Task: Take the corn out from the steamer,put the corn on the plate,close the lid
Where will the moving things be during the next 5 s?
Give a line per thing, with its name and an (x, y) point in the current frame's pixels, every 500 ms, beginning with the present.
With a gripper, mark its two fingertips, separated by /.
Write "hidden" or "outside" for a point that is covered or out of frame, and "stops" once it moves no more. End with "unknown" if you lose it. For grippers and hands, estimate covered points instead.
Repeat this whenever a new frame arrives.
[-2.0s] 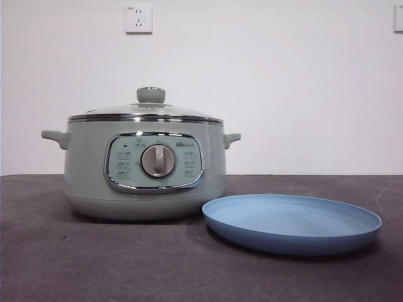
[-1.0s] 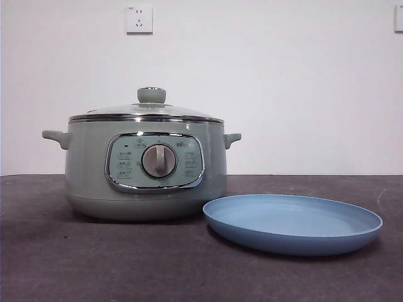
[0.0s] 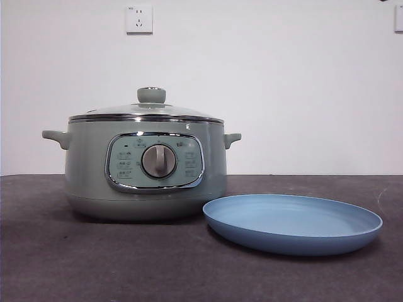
glass lid with knob: (146, 110) (146, 110) (146, 110) (146, 110) (146, 110) (146, 110) (146, 110) (146, 109) (141, 90) (121, 32) (94, 1)
left gripper: outside outside outside (129, 56)/(166, 42) (138, 88)/(177, 78) (137, 104)/(174, 101) (141, 103)/(166, 102) (142, 102)/(166, 101) (135, 78)/(161, 78) (125, 22)/(154, 24) outside

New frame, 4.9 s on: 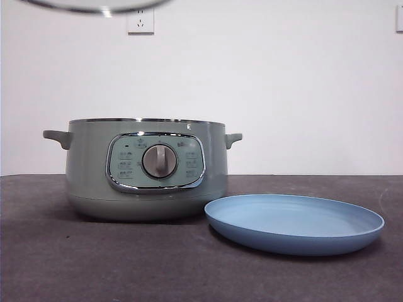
yellow corn cob: hidden hidden hidden hidden hidden hidden (198, 30) (267, 40) (311, 149) (312, 202) (308, 213)
right gripper: outside outside (184, 23)/(229, 61) (124, 78)/(174, 100) (122, 130)/(172, 144) (128, 165)/(169, 171) (161, 90)/(185, 88) (241, 47)/(268, 36) (281, 148)/(306, 140) (282, 198)/(307, 192) (264, 192)/(320, 201)

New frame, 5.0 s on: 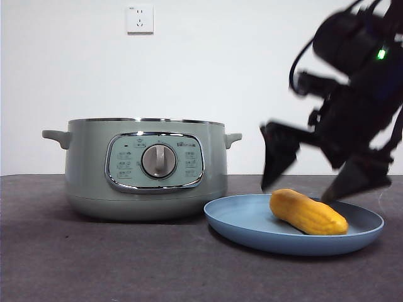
glass lid with knob: hidden hidden (125, 38) (148, 83) (151, 102) (148, 107) (146, 109) stops
left gripper: outside outside outside (141, 69)/(167, 67) (144, 91)/(170, 90) (142, 99)/(167, 98) (141, 101)/(167, 100) (141, 103)/(166, 102) (139, 103)/(168, 101) (124, 85)/(158, 82) (61, 32)/(90, 36)
right gripper: (263, 191)/(321, 201) (302, 50)/(365, 79) outside outside outside outside outside outside outside outside outside

